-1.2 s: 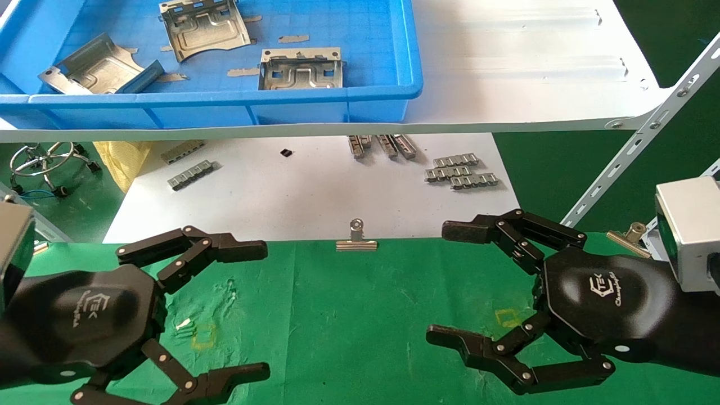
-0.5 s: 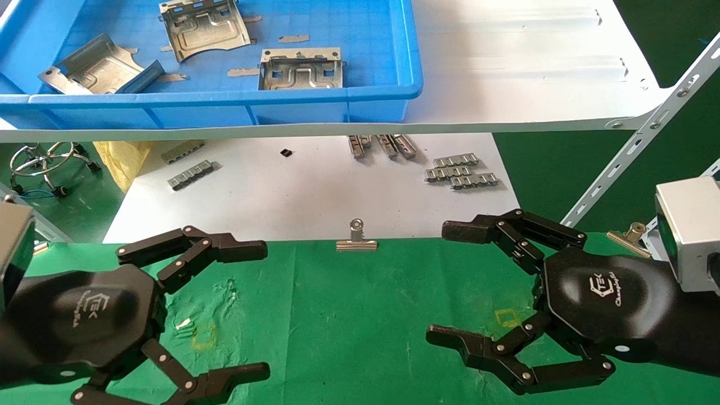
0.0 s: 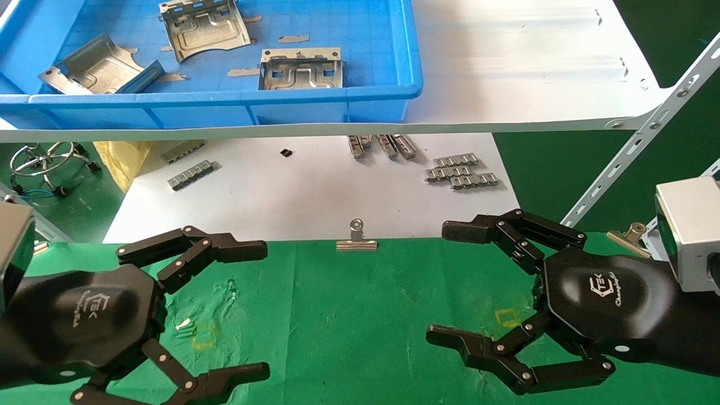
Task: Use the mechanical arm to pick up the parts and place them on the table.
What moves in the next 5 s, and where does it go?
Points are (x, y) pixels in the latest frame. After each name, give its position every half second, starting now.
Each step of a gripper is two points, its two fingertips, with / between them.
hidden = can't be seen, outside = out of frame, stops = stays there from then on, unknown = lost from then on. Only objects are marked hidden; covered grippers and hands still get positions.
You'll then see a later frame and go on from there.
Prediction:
stamped metal bracket: (205, 27) (205, 27) (205, 27) (205, 27) (205, 27) (205, 27) (205, 27) (205, 27) (205, 27) (205, 27) (218, 14)
robot's left gripper: (266, 356)/(263, 256) (266, 356)/(263, 256) (266, 356)/(263, 256) (266, 356)/(263, 256) (266, 353)/(263, 253) (273, 165)/(253, 87) outside outside (209, 6)/outside (195, 3)/outside outside
robot's right gripper: (435, 332)/(442, 228) (435, 332)/(442, 228) (433, 329)/(440, 229) (424, 311)/(430, 240) (417, 287)/(420, 257) (417, 275)/(418, 268) (417, 274)/(417, 269) (417, 274)/(417, 269) (417, 281)/(419, 263) (420, 302)/(426, 246) (430, 324)/(437, 232)

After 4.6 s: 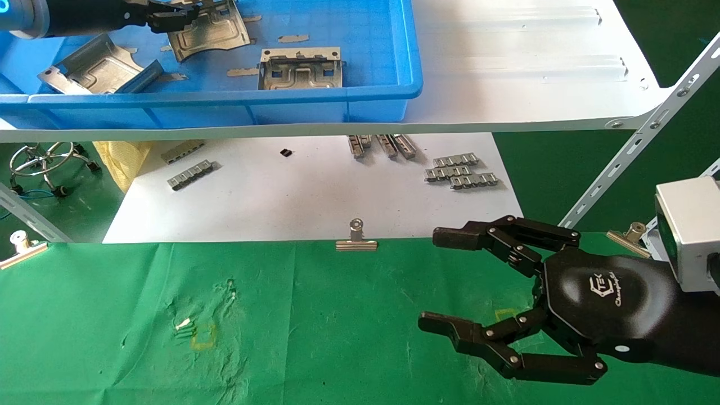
stamped metal bracket: (205, 27) (222, 10) (236, 0) (248, 27) (238, 173) (201, 316) (195, 340) stops
robot's left gripper: (193, 4)/outside outside outside outside (236, 111)/(236, 101) (198, 268)/(199, 261) (185, 296)/(186, 291) (183, 311)/(183, 303) (196, 316)/(191, 292) (190, 307)/(175, 260) (204, 313)/(189, 252)
robot's right gripper: (422, 307)/(428, 243) (432, 327)/(439, 230) stops

